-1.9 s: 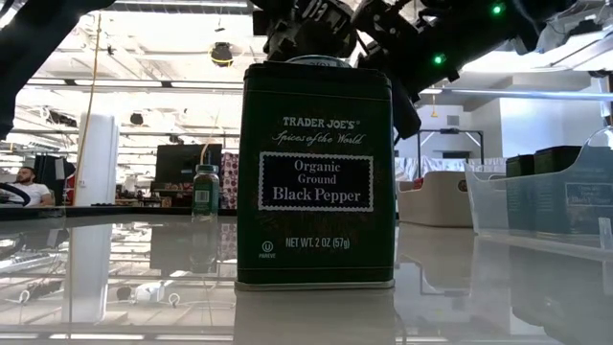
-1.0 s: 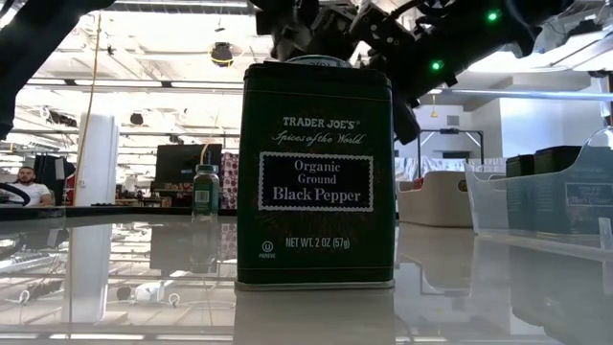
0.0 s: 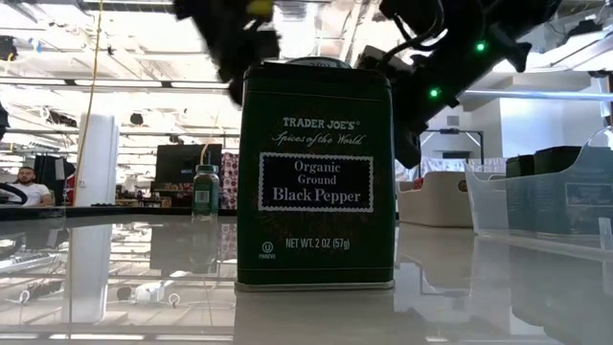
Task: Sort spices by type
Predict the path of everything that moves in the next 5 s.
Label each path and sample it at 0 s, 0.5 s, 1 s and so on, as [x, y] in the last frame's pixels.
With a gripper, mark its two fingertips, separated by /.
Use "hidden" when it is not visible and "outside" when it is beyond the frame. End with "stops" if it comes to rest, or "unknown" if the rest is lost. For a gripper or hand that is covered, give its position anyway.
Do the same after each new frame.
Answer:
robot's left gripper: [270, 123]/[270, 107] [248, 83]/[248, 56] [244, 117]/[247, 95] [260, 120]/[262, 102] [310, 82]/[304, 60] [352, 86]/[354, 58] [355, 84]/[358, 57] [355, 82]/[357, 64] [355, 85]/[357, 66] [354, 89]/[358, 64] [355, 87]/[358, 61]
robot's right gripper: [349, 163]/[354, 147] [339, 118]/[351, 117] [318, 104]/[329, 114] [364, 80]/[370, 99] [364, 69]/[361, 91] [365, 55]/[360, 78] [365, 54]/[360, 77] [365, 54]/[360, 77] [365, 54]/[360, 77] [365, 54]/[360, 77] [363, 61]/[360, 83]

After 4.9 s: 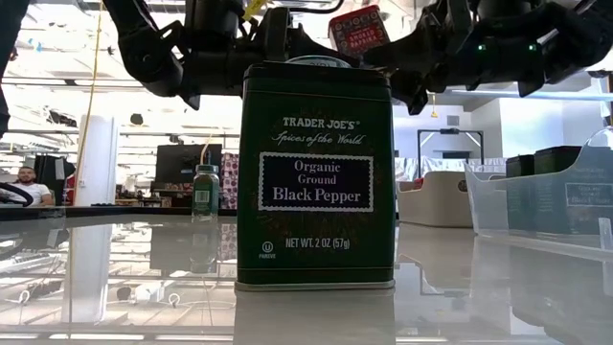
red smoked paprika tin: [362, 40] [362, 39] [363, 39] [362, 40] [363, 43] [360, 67] hidden hidden hidden hidden hidden
robot's left gripper: [355, 88]/[358, 62] [364, 93]/[368, 70] [365, 86]/[369, 65] [365, 86]/[368, 69] [365, 90]/[368, 73] [363, 99]/[366, 83] [335, 166]/[338, 157] [326, 179]/[329, 172] stops
robot's right gripper: [363, 61]/[359, 82] [363, 61]/[360, 82] [364, 61]/[360, 83] [364, 62]/[360, 84] [364, 66]/[360, 88] [365, 74]/[361, 100] [368, 109]/[365, 129] [357, 104]/[352, 113] [336, 122]/[330, 125] [341, 133]/[336, 136] [339, 138]/[335, 140]

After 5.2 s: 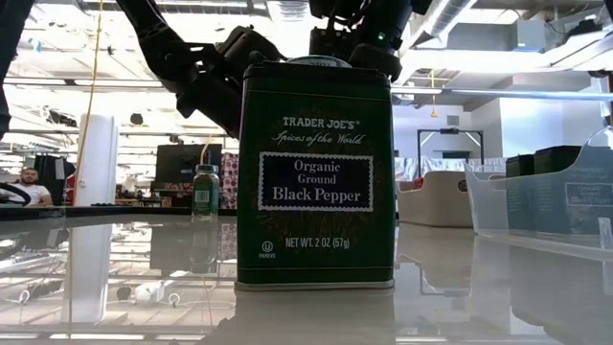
red smoked paprika tin: hidden hidden [386, 140] [413, 110] [449, 108] [470, 124] [463, 132] [462, 134] [462, 136] [462, 149] [463, 169]
robot's right gripper: [340, 138]/[335, 140] [349, 143]/[344, 142] [386, 132]/[381, 134] [421, 101]/[416, 104] [449, 95]/[442, 97] [474, 117]/[463, 116] [466, 127]/[453, 127] [467, 148]/[454, 147] [464, 142]/[451, 141] [466, 138]/[454, 138] [466, 167]/[452, 167]

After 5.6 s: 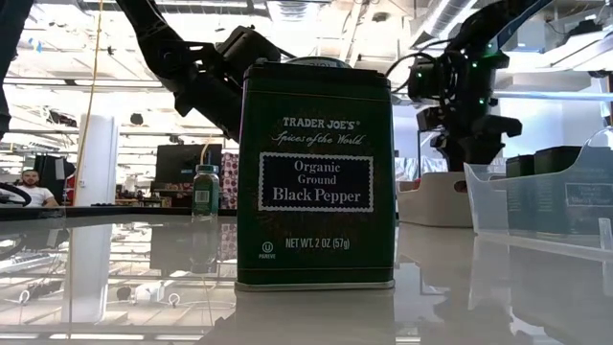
robot's right gripper: [469, 189]/[456, 190] [462, 190]/[448, 191] [460, 189]/[448, 191] [461, 189]/[447, 190] [462, 189]/[447, 190] [462, 189]/[447, 190] [464, 176]/[445, 178] [436, 78]/[447, 97] [431, 76]/[443, 104] [420, 115]/[425, 140] [417, 135]/[425, 157]

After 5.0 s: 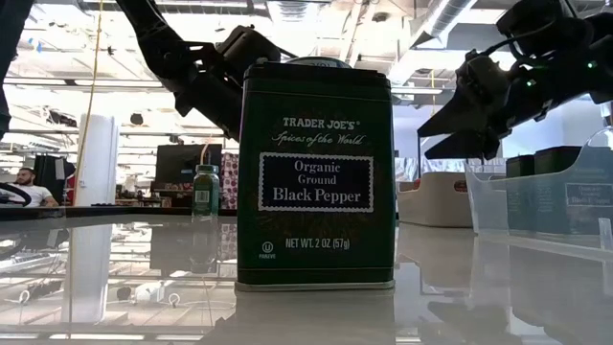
robot's left gripper: [317, 188]/[326, 180] [320, 186]/[328, 179] [319, 176]/[332, 162] [280, 108]/[285, 87] [224, 102]/[231, 88] [201, 126]/[216, 117] [210, 123]/[218, 120] [215, 140]/[209, 142] [212, 167]/[201, 170] [211, 187]/[202, 189] [213, 192]/[202, 193]
robot's right gripper: [417, 135]/[425, 157] [417, 135]/[425, 157] [413, 128]/[421, 150] [405, 63]/[409, 87] [407, 69]/[411, 94] [408, 70]/[412, 95] [413, 87]/[418, 109] [416, 96]/[422, 118] [421, 107]/[426, 127] stops

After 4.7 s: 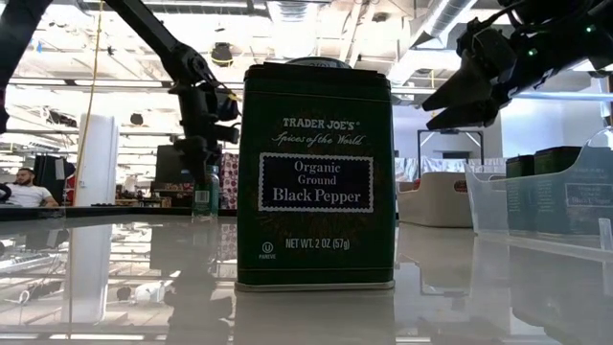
glass spice jar with green label: [206, 192] [201, 192] [195, 182] [181, 169] [171, 162] [200, 170] [232, 178] [234, 181] stops
robot's left gripper: [211, 192]/[202, 193] [207, 193]/[198, 194] [198, 194]/[193, 192] [177, 165]/[176, 162] [162, 160]/[176, 157] [187, 169]/[208, 165] [224, 181]/[250, 180] [223, 181]/[255, 178] [216, 145]/[245, 138] [158, 163]/[181, 169] [162, 215]/[175, 220]
robot's right gripper: [422, 109]/[427, 127] [423, 112]/[428, 130] [425, 113]/[429, 131] [432, 126]/[436, 141] stops

